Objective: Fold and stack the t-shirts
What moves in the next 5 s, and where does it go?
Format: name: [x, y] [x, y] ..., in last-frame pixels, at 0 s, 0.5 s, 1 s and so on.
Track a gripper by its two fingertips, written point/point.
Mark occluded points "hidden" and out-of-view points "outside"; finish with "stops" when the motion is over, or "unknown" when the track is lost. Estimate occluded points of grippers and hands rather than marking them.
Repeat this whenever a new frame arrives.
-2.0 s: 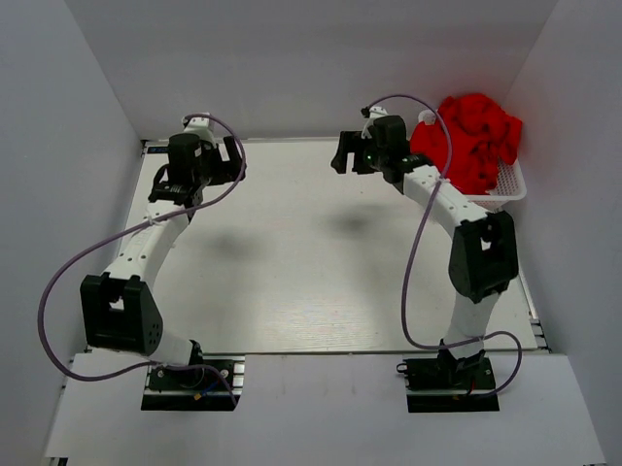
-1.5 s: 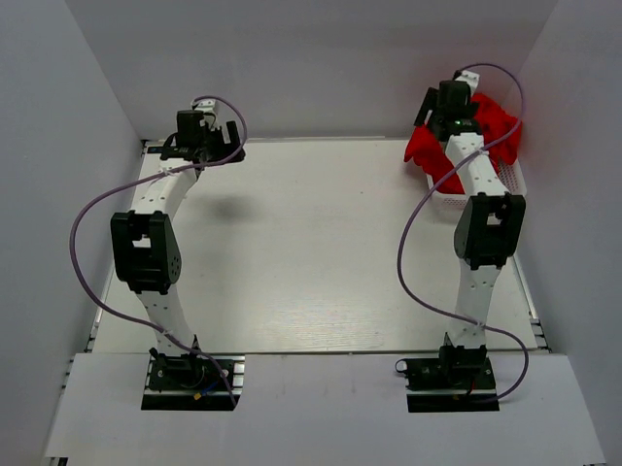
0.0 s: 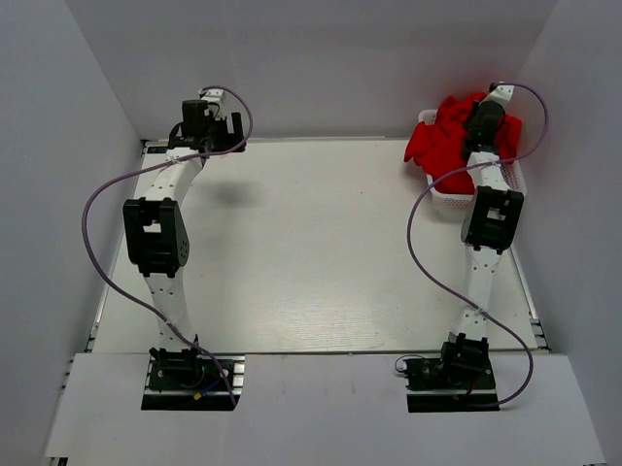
red t-shirt: [476, 134] [478, 117] [471, 84] [430, 77] [375, 139] [320, 200] [315, 206] [315, 206] [316, 207] [305, 206] [299, 206]
robot's left gripper: [217, 143]/[244, 143] [221, 152]/[247, 152] [218, 139]/[245, 140] [212, 139]/[240, 140] [180, 166]/[212, 155] [205, 196]/[233, 186] [223, 183]/[249, 178] [237, 189]/[253, 188] [251, 194]/[251, 194] [227, 170]/[227, 170] [224, 182]/[224, 182]
robot's right gripper: [477, 113]/[477, 113] [500, 71]/[500, 71] [519, 1]/[519, 1] outside [356, 140]/[361, 138] [376, 179]/[403, 178] [358, 212]/[384, 208] [344, 226]/[370, 214] [324, 260]/[346, 240] [309, 273]/[333, 257] [310, 269]/[328, 260]

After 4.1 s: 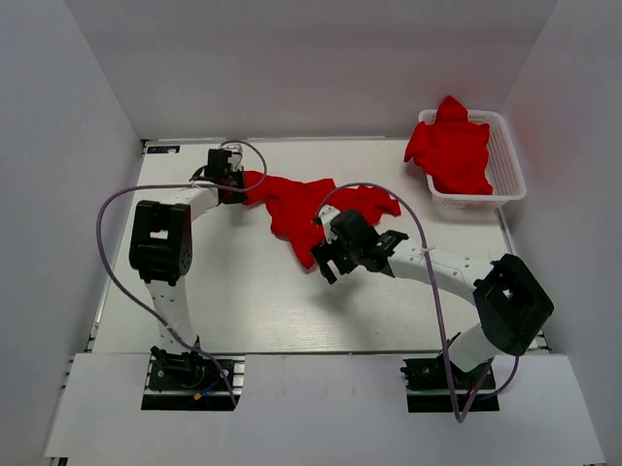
red t-shirt: [316, 209] [301, 205] [299, 206] [298, 207] [298, 207] [290, 202] [293, 171] [308, 167] [265, 225] [288, 236] [307, 240]
robot's left gripper: [245, 198]/[245, 198] [225, 171]/[225, 171] [223, 179]/[223, 179] [221, 170]/[221, 170] [222, 172]/[222, 172] [217, 161]/[217, 161] [168, 85]/[168, 85] [60, 56]/[60, 56] [50, 42]/[50, 42] [214, 108]/[242, 108] [218, 146]/[245, 145]
robot's right gripper: [322, 272]/[344, 254] [306, 269]/[331, 255] [319, 266]/[329, 262] [319, 256]/[320, 255] [304, 260]/[316, 253] [337, 229]/[337, 229] [396, 137]/[396, 137] [489, 93]/[489, 93] [432, 120]/[432, 120] [330, 150]/[355, 138] [347, 156]/[374, 146]

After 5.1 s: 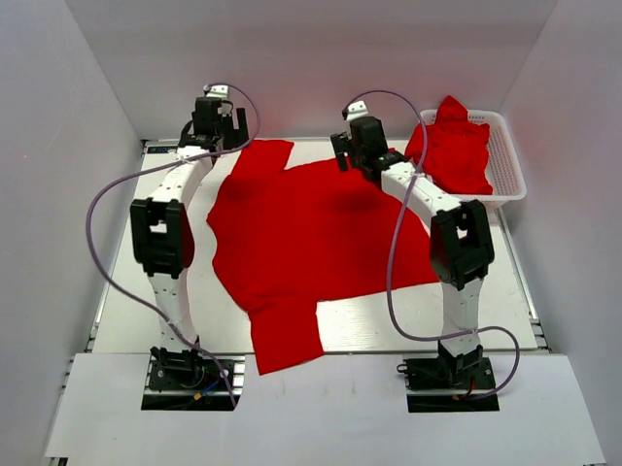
red t-shirt: [307, 240] [307, 240] [304, 234] [300, 224] [297, 215] stops
robot's left gripper: [215, 140]/[244, 139] [227, 220]/[253, 217] [226, 218]/[253, 212] [218, 184]/[243, 177] [213, 190]/[239, 183] [210, 286]/[238, 272] [217, 321]/[243, 306] [224, 335]/[240, 326] [225, 337]/[238, 330] [240, 324]/[240, 324] [237, 295]/[237, 295]
robot's right gripper: [346, 159]/[374, 149] [358, 216]/[385, 212] [355, 234]/[382, 233] [335, 218]/[359, 217] [344, 201]/[371, 201] [389, 221]/[418, 230] [395, 237]/[424, 248] [397, 235]/[426, 247] [397, 236]/[426, 247] [395, 236]/[424, 247] [395, 255]/[425, 265]

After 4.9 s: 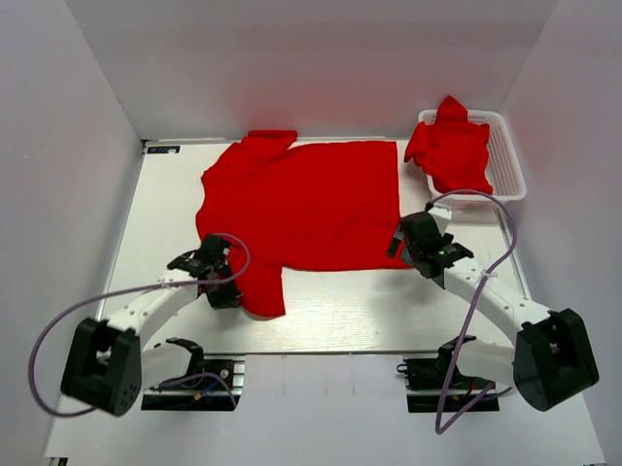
red t-shirt: [296, 212] [296, 211] [296, 211] [298, 212] [300, 214] [304, 212] [307, 202] [309, 195] stops
robot's left gripper: [238, 304]/[238, 304] [237, 291]/[237, 291] [238, 291]/[238, 291] [238, 287]/[238, 287] [237, 287]/[237, 287] [244, 249]/[244, 249] [244, 204]/[244, 204] [249, 170]/[249, 170] [246, 156]/[246, 156] [221, 157]/[248, 155] [222, 194]/[249, 190]
robot's right gripper: [396, 249]/[425, 259] [396, 264]/[424, 274] [398, 255]/[425, 267] [404, 258]/[411, 260] [404, 273]/[404, 273] [400, 263]/[400, 263] [402, 234]/[402, 234] [405, 222]/[405, 222] [405, 215]/[408, 216] [391, 202]/[417, 207] [369, 212]/[397, 214]

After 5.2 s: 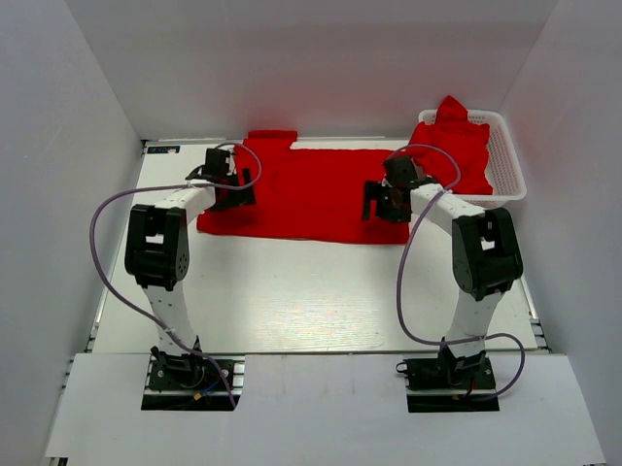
red t-shirt: [309, 192] [295, 214] [289, 248] [286, 257] stops
robot's left gripper: [225, 207]/[252, 202] [209, 259]/[235, 244] [201, 312]/[227, 292] [189, 217]/[216, 200] [201, 179]/[227, 172] [204, 176]/[230, 170] [213, 174]/[226, 171] [222, 174]/[222, 174] [223, 181]/[223, 181] stops
robot's right gripper: [363, 219]/[390, 221] [363, 235]/[389, 239] [366, 270]/[392, 274] [368, 215]/[396, 218] [367, 187]/[395, 190] [365, 188]/[392, 192] [369, 195]/[396, 199] [371, 195]/[398, 200] [368, 180]/[394, 187] [366, 182]/[385, 187] [376, 188]/[377, 188]

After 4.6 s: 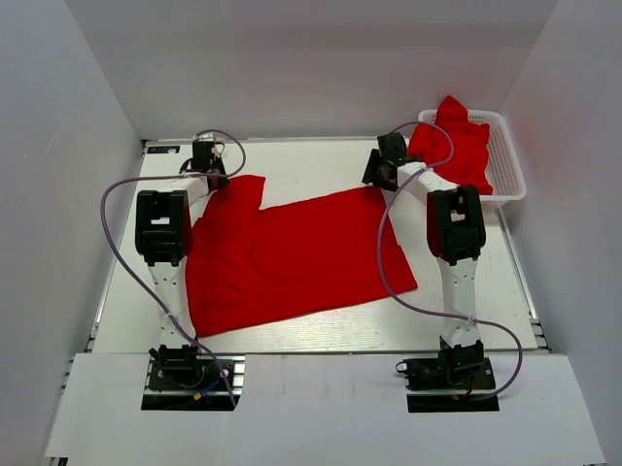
red t-shirt: [286, 257] [286, 258] [287, 258] [289, 261] [296, 269] [296, 272] stops
robot's left gripper: [223, 182]/[223, 182] [223, 183]/[223, 183] [215, 185]/[215, 185] [213, 215]/[213, 215] [211, 255]/[211, 255] [214, 293]/[214, 293] [198, 303]/[226, 286] [194, 287]/[223, 272] [193, 279]/[223, 265] [210, 270]/[237, 256] [220, 262]/[244, 248]
robot's right gripper: [367, 183]/[384, 188] [376, 188]/[376, 188] [378, 191]/[378, 191] [382, 186]/[382, 186] [389, 191]/[389, 191] [393, 198]/[393, 198] [398, 210]/[398, 210] [402, 211]/[402, 211] [398, 229]/[424, 233] [378, 215]/[406, 220] [364, 228]/[390, 233]

